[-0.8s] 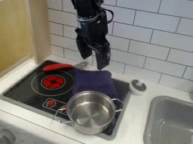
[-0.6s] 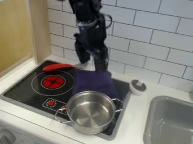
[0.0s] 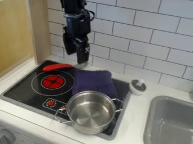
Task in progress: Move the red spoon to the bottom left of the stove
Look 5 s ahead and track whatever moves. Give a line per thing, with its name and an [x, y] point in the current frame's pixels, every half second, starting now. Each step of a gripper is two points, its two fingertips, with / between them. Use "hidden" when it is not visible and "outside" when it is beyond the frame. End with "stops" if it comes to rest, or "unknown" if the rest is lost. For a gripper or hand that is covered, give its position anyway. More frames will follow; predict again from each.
red-handled spoon: [65, 66] [65, 66] [65, 66] [65, 66] [65, 66] [65, 67] [64, 67] [62, 68] [55, 65] [48, 63] [40, 66]
black robot gripper: [71, 54]/[82, 63] [63, 51]/[71, 61] [60, 55]/[67, 66] [58, 60]/[66, 71] [58, 63]/[67, 73] [60, 65]/[66, 73] [60, 66]/[64, 72] [58, 66]/[62, 71] [51, 65]/[54, 70] [44, 64]/[47, 68] [37, 67]/[40, 72]

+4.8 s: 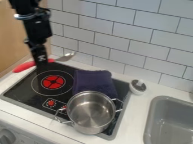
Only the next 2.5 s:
red-handled spoon: [43, 62] [35, 72] [26, 82] [24, 90] stops
black robot gripper: [40, 63]/[42, 67] [32, 73]/[35, 78] [25, 84]/[29, 89] [19, 89]/[27, 96] [15, 88]/[29, 98] [17, 74]/[31, 85]

